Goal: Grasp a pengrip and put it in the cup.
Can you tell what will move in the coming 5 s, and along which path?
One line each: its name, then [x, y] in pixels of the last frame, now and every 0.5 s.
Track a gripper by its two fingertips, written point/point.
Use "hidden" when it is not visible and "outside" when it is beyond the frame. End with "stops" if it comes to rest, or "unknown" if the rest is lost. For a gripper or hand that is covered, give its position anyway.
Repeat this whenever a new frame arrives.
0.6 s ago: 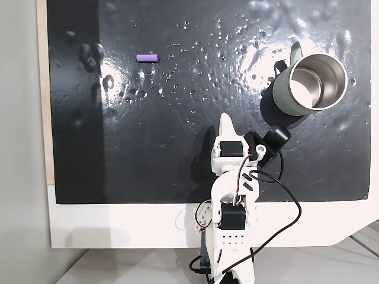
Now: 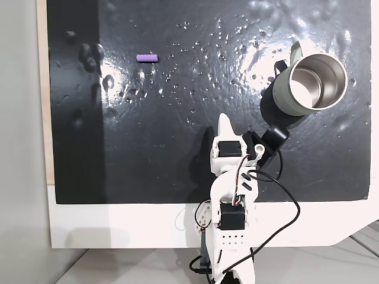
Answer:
purple pen grip: [147, 58] [147, 58] [147, 58] hidden hidden hidden hidden hidden hidden [195, 49] [264, 64]
gripper: [227, 118]/[227, 118] [210, 119]/[210, 119] [182, 91]/[182, 91] [171, 65]/[179, 30] [168, 50]/[173, 23] [151, 60]/[154, 36] [151, 66]/[153, 46] [151, 65]/[151, 63] [141, 44]/[141, 43] [160, 42]/[160, 41] [270, 68]/[271, 66]

